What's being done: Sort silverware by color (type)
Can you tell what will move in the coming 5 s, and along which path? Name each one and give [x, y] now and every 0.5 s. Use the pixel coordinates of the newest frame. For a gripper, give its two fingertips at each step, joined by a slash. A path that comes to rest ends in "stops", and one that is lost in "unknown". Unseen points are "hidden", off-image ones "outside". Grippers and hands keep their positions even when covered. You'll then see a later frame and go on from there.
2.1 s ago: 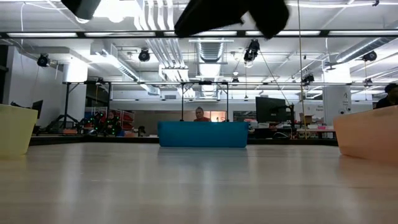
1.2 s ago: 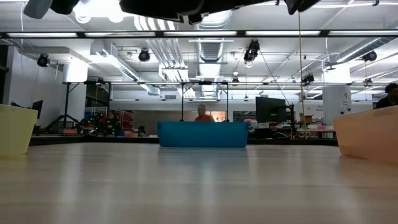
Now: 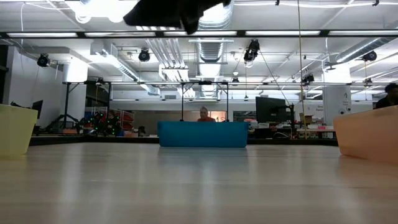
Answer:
gray plastic utensil: hidden hidden [45, 4] [67, 13] [89, 21] [110, 30] [110, 29] [110, 28] [106, 23] [74, 3] [20, 13]
robot's left gripper: outside outside outside outside outside outside [110, 7]/outside [115, 5]/outside [115, 0]/outside outside outside
robot's right gripper: [129, 20]/[129, 20] outside/[81, 2] outside outside outside [103, 32]/[106, 32] [103, 29]/[105, 30] [102, 29]/[105, 29] [98, 33]/[112, 38] [177, 47]/[186, 52] [279, 47]/[280, 50]

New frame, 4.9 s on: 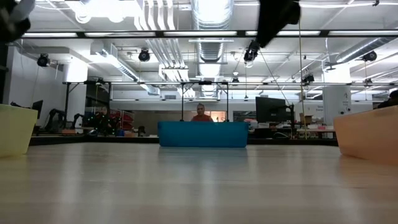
gray plastic utensil: [22, 10] [15, 25] [8, 40] [10, 30] [9, 36] [9, 45] [8, 50] [7, 55] [5, 64] [3, 72] [3, 77]
robot's left gripper: outside [34, 30]/[34, 28] [35, 30]/[34, 28] outside outside outside outside outside outside outside outside
robot's right gripper: [257, 44]/[259, 48] [377, 69]/[377, 69] outside outside outside outside [387, 112]/[387, 112] outside [396, 105]/[396, 105] [294, 56]/[294, 56] [243, 26]/[243, 26]

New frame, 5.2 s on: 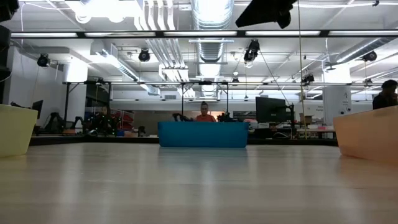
gray plastic utensil: [3, 78] [3, 83] [3, 88] [3, 89] hidden hidden hidden hidden hidden hidden hidden
robot's right gripper: [236, 26]/[236, 26] [309, 79]/[309, 79] [312, 81]/[312, 81] [267, 52]/[267, 52] [242, 36]/[242, 36] [221, 58]/[221, 58] [205, 59]/[205, 59] [209, 69]/[209, 69] [209, 66]/[209, 66] [210, 69]/[210, 69] [211, 70]/[211, 70]

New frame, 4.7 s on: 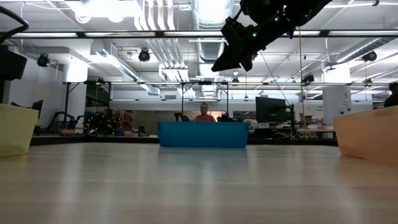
gray plastic utensil: hidden hidden hidden hidden hidden [61, 7] [49, 13] [33, 31] [3, 85] hidden hidden
robot's left gripper: outside outside outside outside outside outside outside [48, 39]/[49, 38] outside outside outside
robot's right gripper: [211, 70]/[211, 70] [211, 70]/[211, 70] [211, 70]/[211, 71] [211, 70]/[211, 70] [211, 70]/[211, 70] [197, 41]/[197, 41] outside [185, 10]/[185, 10] stops

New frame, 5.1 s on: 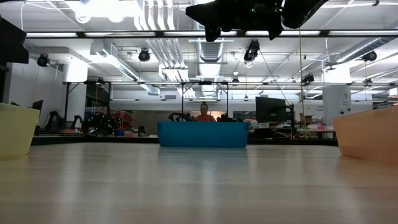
robot's left gripper: outside outside outside outside outside outside outside [81, 1]/outside [73, 21]/[66, 16] [72, 27]/[65, 22] [77, 36]/[71, 32]
robot's right gripper: [185, 11]/[185, 11] [185, 12]/[185, 12] [185, 12]/[185, 12] [185, 12]/[185, 12] outside outside [255, 15]/[255, 15] [294, 20]/[294, 20] [307, 45]/[307, 45] [316, 75]/[316, 75] [313, 71]/[313, 71]

